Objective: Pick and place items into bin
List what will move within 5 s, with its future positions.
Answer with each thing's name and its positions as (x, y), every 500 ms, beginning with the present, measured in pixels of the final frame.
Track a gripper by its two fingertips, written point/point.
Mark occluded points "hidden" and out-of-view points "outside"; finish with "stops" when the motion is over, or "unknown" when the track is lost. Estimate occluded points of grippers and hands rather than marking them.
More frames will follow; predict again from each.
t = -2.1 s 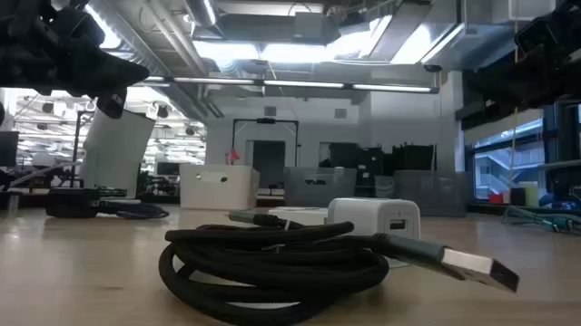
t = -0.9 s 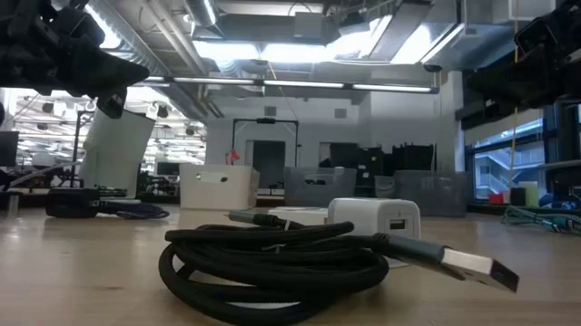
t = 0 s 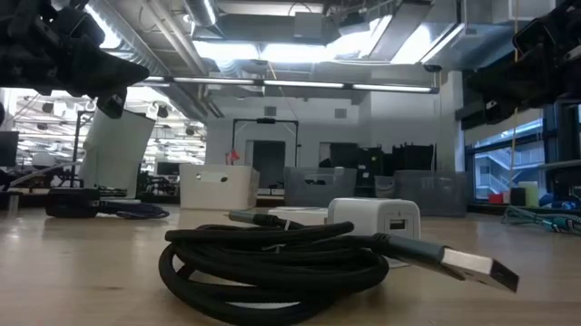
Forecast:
green coiled cable: (545, 220) (545, 220) (545, 220) (545, 220) (545, 220) (537, 209) (512, 176) (488, 143) (426, 158) (361, 175) (318, 187)
robot's right gripper: (470, 81)/(468, 83) (469, 66)/(467, 69) (433, 80)/(433, 80) (458, 122)/(459, 122) (500, 175)/(515, 176) (521, 210)/(555, 213) (535, 239)/(550, 239) (472, 153)/(474, 154) (353, 83)/(354, 84) (314, 161)/(315, 161) (308, 165)/(316, 167)

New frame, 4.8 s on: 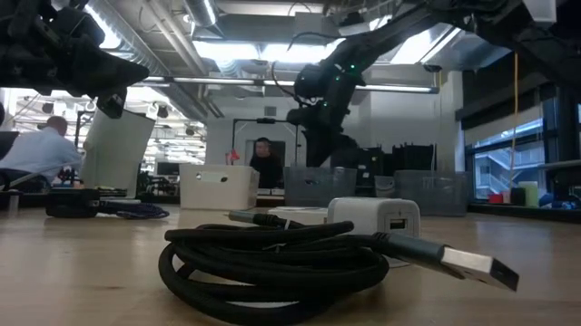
robot's left gripper: (148, 75)/(148, 75) (148, 75)/(148, 75) (148, 75)/(148, 75) (148, 71)/(148, 71) (155, 70)/(154, 70) (197, 55)/(197, 55) (234, 91)/(234, 91) (204, 128)/(203, 128) (183, 173)/(172, 175) (151, 214)/(133, 218) (145, 218)/(142, 219)
robot's right gripper: (308, 165)/(313, 167) (306, 141)/(314, 145) (342, 54)/(348, 59) (374, 57)/(375, 58) (399, 98)/(400, 98) (473, 151)/(473, 151) (522, 135)/(522, 135) (479, 143)/(479, 144) (463, 147)/(463, 148) stops

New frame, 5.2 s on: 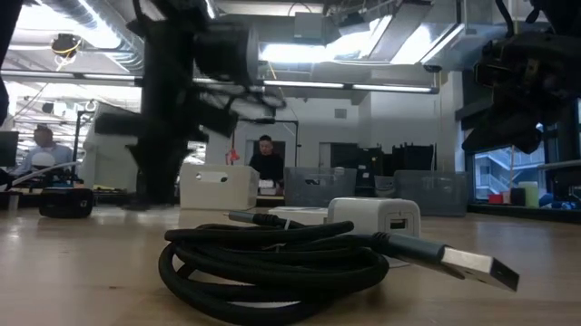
dark blue coiled cable: (143, 201) (224, 85) (295, 38) (312, 115) (322, 163) hidden hidden hidden hidden hidden hidden
robot's left gripper: (164, 201)/(162, 201) (250, 87)/(251, 87) (320, 39)/(321, 38) (321, 126)/(322, 125) (321, 149)/(325, 145) (311, 157)/(321, 151) (315, 134)/(325, 128) (330, 99)/(330, 99) (308, 117)/(308, 117) (289, 164)/(289, 164) (261, 147)/(262, 147)
robot's right gripper: (464, 149)/(464, 150) (462, 150)/(462, 151) (457, 148)/(457, 149) (456, 147)/(457, 149) (457, 148)/(457, 149) (457, 148)/(457, 149) (457, 148)/(457, 149) (457, 148)/(457, 149) (455, 147)/(455, 148) (440, 141)/(441, 142) (400, 156)/(401, 157)

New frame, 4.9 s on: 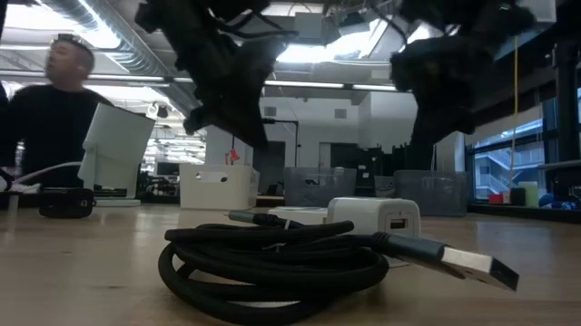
flat white box: (306, 217) (306, 217) (306, 217) (306, 217) (306, 216) (306, 214) (307, 211) (310, 196) (332, 151) (354, 106) (378, 78)
robot's left gripper: (265, 150)/(265, 150) (264, 152)/(264, 151) (265, 176)/(270, 173) (273, 191)/(278, 189) (271, 211)/(276, 209) (271, 213)/(274, 211) (268, 214)/(272, 213) (269, 203)/(273, 202) (256, 142)/(262, 137) (231, 76)/(232, 72) (232, 78)/(233, 75)
robot's right gripper: (411, 155)/(412, 156) (363, 182)/(366, 184) (345, 178)/(355, 186) (338, 183)/(348, 194) (338, 192)/(349, 203) (334, 190)/(352, 208) (309, 193)/(329, 219) (310, 195)/(313, 201) (310, 186)/(313, 191) (316, 69)/(317, 75) (374, 73)/(376, 76)

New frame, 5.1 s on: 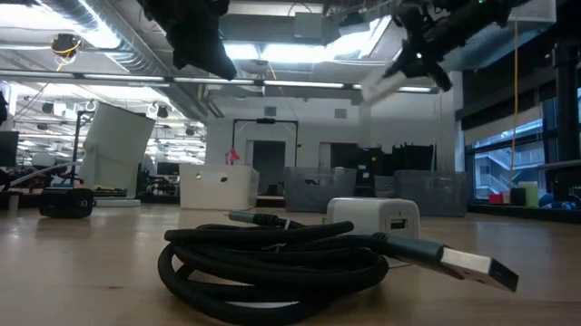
flat white box: (384, 85) (418, 149) (422, 171) hidden hidden hidden hidden hidden hidden hidden hidden
robot's left gripper: (233, 79)/(235, 76) (235, 85)/(238, 82) (234, 86)/(237, 83) (234, 86)/(237, 83) (234, 86)/(237, 83) (229, 89)/(233, 87) (201, 107)/(203, 107) (200, 107)/(196, 101) (173, 115)/(155, 112) (116, 123)/(82, 117) (84, 177)/(45, 175)
robot's right gripper: (385, 80)/(387, 83) (413, 146)/(416, 147) (413, 166)/(416, 168) (410, 165)/(417, 170) (413, 165)/(424, 171) (400, 126)/(407, 130) (399, 114)/(403, 117) (422, 136)/(426, 141) (450, 153)/(454, 158) stops

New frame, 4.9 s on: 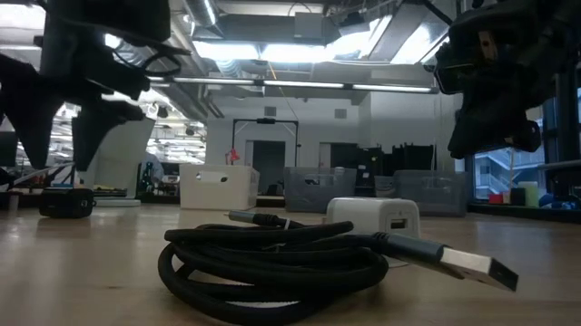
small black case: (66, 203) (62, 203) (58, 203) (54, 204) (157, 146) (241, 97) (222, 157) (216, 174) (216, 179) hidden hidden
robot's left gripper: (79, 172)/(39, 169) (80, 188)/(40, 188) (91, 213)/(56, 216) (70, 215)/(44, 216) (153, 170)/(140, 168) (245, 109)/(251, 107) (224, 169)/(226, 169) (218, 193)/(219, 195) (233, 160)/(239, 161) (261, 110)/(271, 106) (244, 130)/(244, 130)
robot's right gripper: (453, 153)/(455, 158) (452, 153)/(454, 158) (452, 153)/(454, 158) (453, 153)/(454, 158) (453, 153)/(454, 158) (453, 154)/(453, 158) (428, 157)/(431, 161) (418, 158)/(422, 162) (418, 158)/(422, 162) (420, 159)/(423, 163) (433, 166)/(435, 169)

